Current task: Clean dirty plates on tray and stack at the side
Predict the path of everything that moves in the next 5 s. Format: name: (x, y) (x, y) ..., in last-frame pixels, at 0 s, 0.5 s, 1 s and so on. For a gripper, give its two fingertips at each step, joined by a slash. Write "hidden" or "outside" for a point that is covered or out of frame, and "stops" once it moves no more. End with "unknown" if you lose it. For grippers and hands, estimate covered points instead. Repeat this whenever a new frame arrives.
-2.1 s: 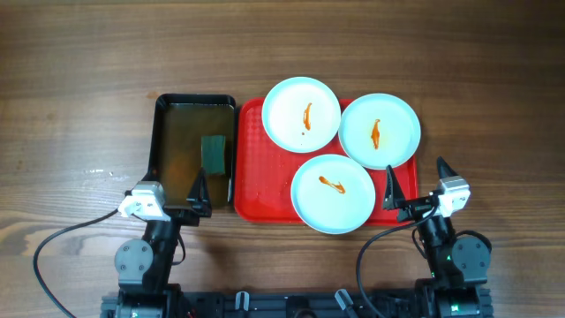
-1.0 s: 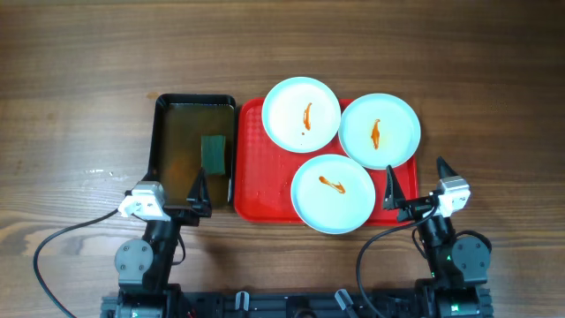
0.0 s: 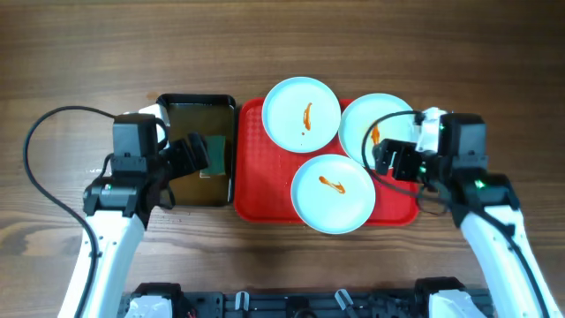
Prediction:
green and yellow sponge: (213, 155) (213, 155) (213, 155) (213, 155) (213, 155) (207, 122) (203, 97) (239, 113) (298, 143) (341, 166) (311, 164)
pale blue plate: (333, 193) (333, 192) (334, 184) (327, 180) stops
robot's left gripper: (162, 155)/(204, 143) (193, 146)/(228, 139) (196, 154)/(227, 148) (211, 157)/(214, 156) (213, 157)/(213, 157) (208, 126)/(208, 126) (204, 102)/(205, 102) (218, 136)/(218, 136) (314, 141)/(314, 141) (346, 170)/(346, 170) (315, 159)/(315, 159)
robot's right gripper: (375, 150)/(415, 155) (369, 179)/(385, 183) (372, 186)/(373, 187) (364, 186)/(365, 186) stops

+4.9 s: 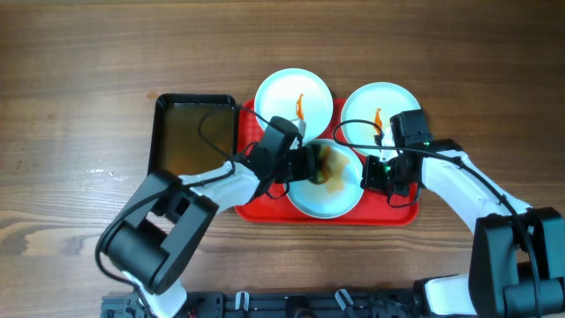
green and yellow sponge: (323, 164) (263, 160) (214, 157) stops
pale blue plate: (324, 178) (324, 178) (323, 178) (323, 178) (324, 178) (325, 176) (328, 164) (334, 151) (352, 133) (369, 116) (457, 133)
robot's left gripper: (319, 165)/(319, 165) (256, 136)/(256, 136) (204, 161)/(223, 159) (212, 148)/(212, 148) (213, 156)/(215, 156) (203, 164)/(223, 162) stops
robot's right gripper: (363, 185)/(363, 185) (363, 185)/(364, 185) (363, 185)/(364, 185) (363, 185)/(364, 185) (360, 185)/(368, 187) (343, 173)/(375, 183) (358, 185)/(358, 186) (361, 153)/(362, 153) (333, 105)/(333, 105) (384, 120)/(384, 120) (506, 167)/(506, 167)

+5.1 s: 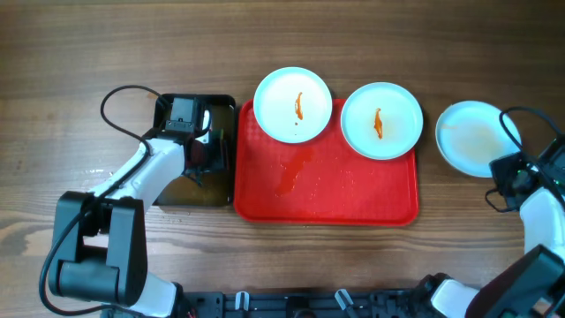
green and yellow sponge: (213, 154) (213, 154) (213, 154) (213, 154) (213, 153) (212, 151) (213, 145) (206, 105) (197, 80) (216, 91) (251, 113)
pale blue plate: (478, 139) (468, 147) stops
pale blue plate: (292, 104) (292, 104) (293, 117) (294, 130) (293, 139) (292, 146) (290, 152) (289, 148) stops
robot's left gripper: (201, 162)/(226, 160) (201, 162)/(227, 160) (201, 162)/(227, 160) (201, 163)/(227, 160) (201, 162)/(227, 160) (207, 146)/(222, 144) (215, 146)/(215, 146) (204, 97)/(204, 97) (191, 74)/(192, 74) (199, 107)/(199, 107) (251, 114)/(252, 114)
robot's right gripper: (503, 171)/(503, 172) (376, 115)/(391, 118) (324, 96)/(339, 94) (328, 120)/(329, 120) (329, 159)/(330, 160) (327, 153)/(327, 153) (327, 153)/(328, 153) (326, 147)/(326, 147) stops

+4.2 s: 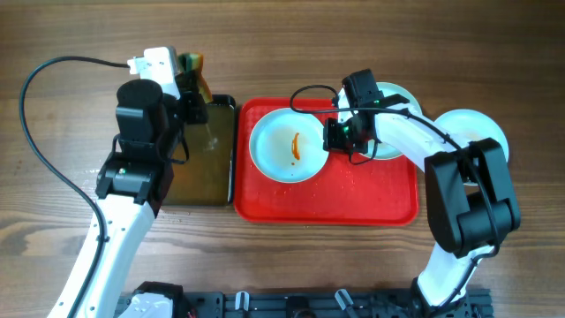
green and yellow sponge: (195, 78) (230, 100) (265, 121) (299, 143) (256, 127) (210, 163) (210, 162) stops
pale blue plate: (289, 145) (289, 145) (289, 145) (289, 146) (288, 147) (288, 147) (288, 147) (288, 147) (288, 147) (297, 128) (292, 130)
robot's left gripper: (191, 74)/(191, 74) (214, 135)/(214, 135) (288, 121)/(288, 121) (298, 139)/(298, 139) (255, 122)/(256, 122) (212, 156)/(213, 156) (214, 150)/(218, 150) (206, 164)/(224, 161) stops
robot's right gripper: (326, 147)/(326, 147) (326, 147)/(326, 147) (326, 147)/(326, 147) (325, 147)/(325, 147) (325, 148)/(325, 148) (325, 148)/(325, 148) (324, 149)/(327, 149) (324, 149)/(327, 149) (321, 147)/(328, 149) (338, 126)/(339, 126) (335, 139)/(335, 139)

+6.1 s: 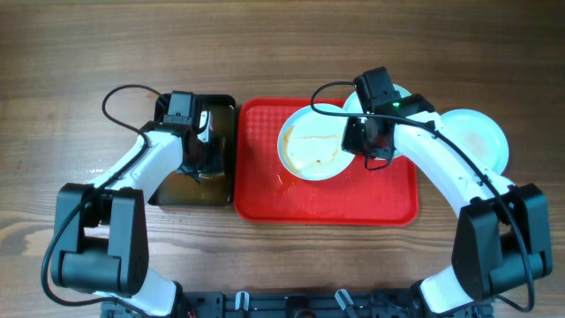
green and yellow sponge: (212, 158) (214, 153) (227, 135) (290, 136) (304, 153) (277, 138) (285, 148) (275, 151) (241, 135) (221, 141) (214, 153)
pale blue plate: (317, 142) (313, 142) (304, 144) (301, 145) (298, 146) (280, 139) (280, 139) (279, 139) (281, 140) (292, 131) (319, 113)
pale blue plate: (381, 120) (381, 120) (381, 120) (381, 120) (381, 120) (372, 126) stops
robot's left gripper: (207, 164)/(224, 162) (211, 159)/(221, 158) (222, 137)/(222, 137) (291, 137)/(291, 137) (306, 155)/(307, 155) (278, 139)/(278, 139) (287, 151)/(287, 151) (279, 156)/(280, 156) (243, 139)/(243, 139) (216, 145)/(216, 145) (219, 155)/(220, 155)
robot's right gripper: (356, 147)/(356, 147) (352, 147)/(352, 147) (342, 150)/(342, 150) (339, 149)/(340, 150) (339, 149)/(340, 149) (334, 144)/(337, 145) (319, 140)/(327, 141) (316, 145)/(317, 146) (319, 145)/(323, 146) (325, 138)/(325, 138) (362, 101)/(362, 101)

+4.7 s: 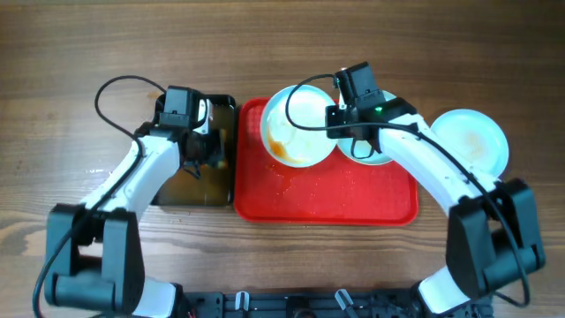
pale blue plate: (299, 125) (325, 108) (320, 103) (339, 100) (443, 108) (474, 127) (470, 140) (467, 148) stops
pale blue plate: (372, 126) (372, 126) (372, 126) (372, 126) (372, 126) (372, 126) (372, 126) (371, 128) (354, 137) (325, 150) (314, 155)
robot's right gripper: (339, 120)/(339, 120) (360, 96)/(360, 96) (342, 86)/(342, 86) (361, 91)/(361, 91) (476, 126)/(476, 126) (508, 160)/(508, 161) (454, 121)/(472, 140) (386, 144)/(403, 153) (391, 157)/(391, 157) (352, 164)/(352, 164) (352, 164)/(352, 164)

